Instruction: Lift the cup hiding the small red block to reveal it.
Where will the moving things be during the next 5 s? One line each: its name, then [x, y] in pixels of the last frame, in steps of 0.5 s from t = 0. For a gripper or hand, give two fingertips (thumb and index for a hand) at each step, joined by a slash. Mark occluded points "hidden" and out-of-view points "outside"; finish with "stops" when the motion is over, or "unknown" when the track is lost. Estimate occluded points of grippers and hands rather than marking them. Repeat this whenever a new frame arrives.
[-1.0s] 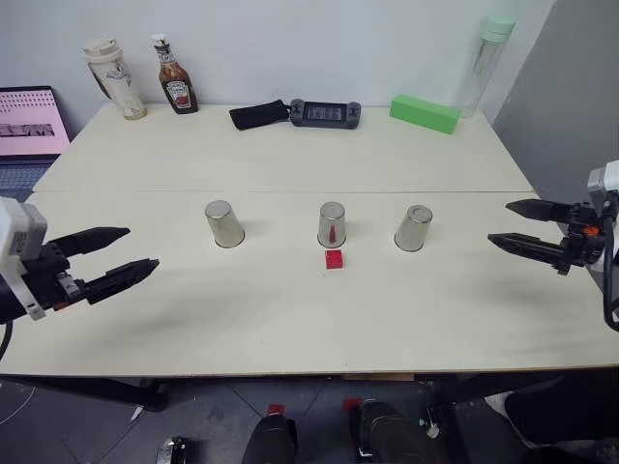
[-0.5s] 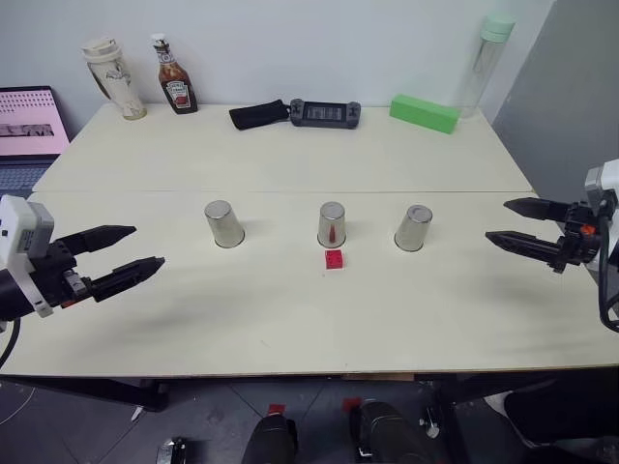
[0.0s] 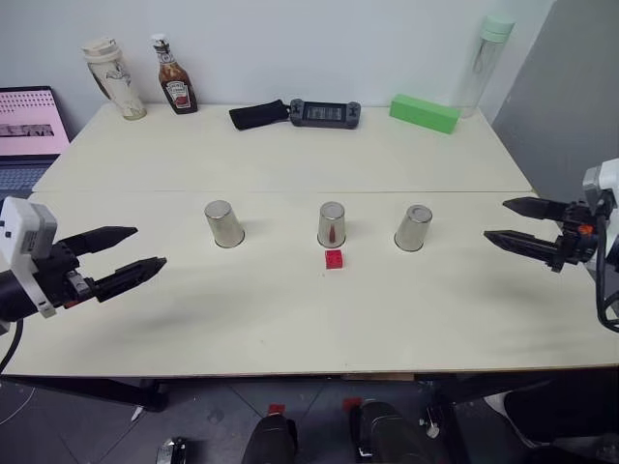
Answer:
steel cup: [332, 225] [332, 225] [332, 225] [332, 225] [332, 233] [310, 235] [279, 213] [243, 219] [233, 223] stops
steel cup: [224, 224] [224, 224] [224, 224] [224, 224] [224, 224] [255, 231] [294, 239] [317, 228] [320, 226] stops
left gripper: [138, 229]/[167, 259] [137, 228]/[167, 258] [136, 227]/[166, 257] [136, 228]/[167, 257] [140, 230]/[170, 260] [141, 231]/[171, 261] [141, 232]/[171, 262] [154, 231]/[187, 257] [171, 230]/[207, 252] [197, 221]/[234, 236] [216, 214]/[251, 226]
right gripper: [502, 203]/[483, 233] [499, 201]/[481, 231] [497, 201]/[479, 231] [496, 199]/[477, 229] [493, 200]/[474, 231] [493, 200]/[474, 230] [493, 200]/[474, 230] [453, 189]/[435, 223] [404, 175]/[387, 214] [351, 166]/[331, 206] [329, 174]/[307, 215]
hand on the left: outside outside outside [426, 163]/[397, 157] [352, 224]/[321, 228] [323, 228]/[298, 236] [289, 206]/[264, 212] outside outside outside outside

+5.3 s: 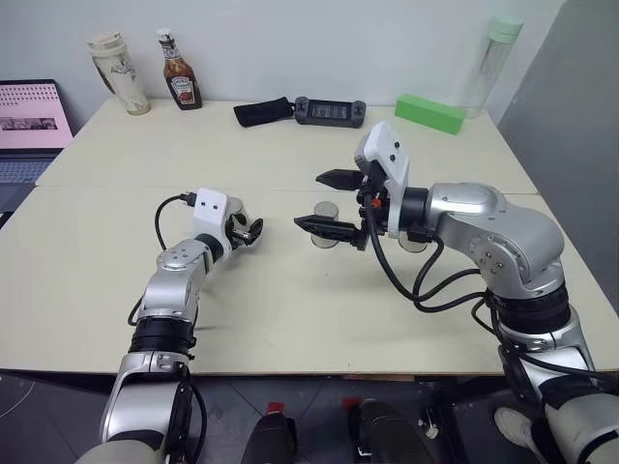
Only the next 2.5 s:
steel cup: [238, 221] [229, 211] [172, 206] [155, 227] [151, 233] [147, 234]
left gripper: [227, 210]/[261, 219] [217, 200]/[247, 208] [159, 196]/[191, 202] [140, 209]/[177, 213] [146, 202]/[184, 218] [155, 189]/[193, 221]
right gripper: [315, 179]/[293, 220] [317, 185]/[294, 224] [317, 191]/[294, 227] [314, 195]/[292, 230] stops

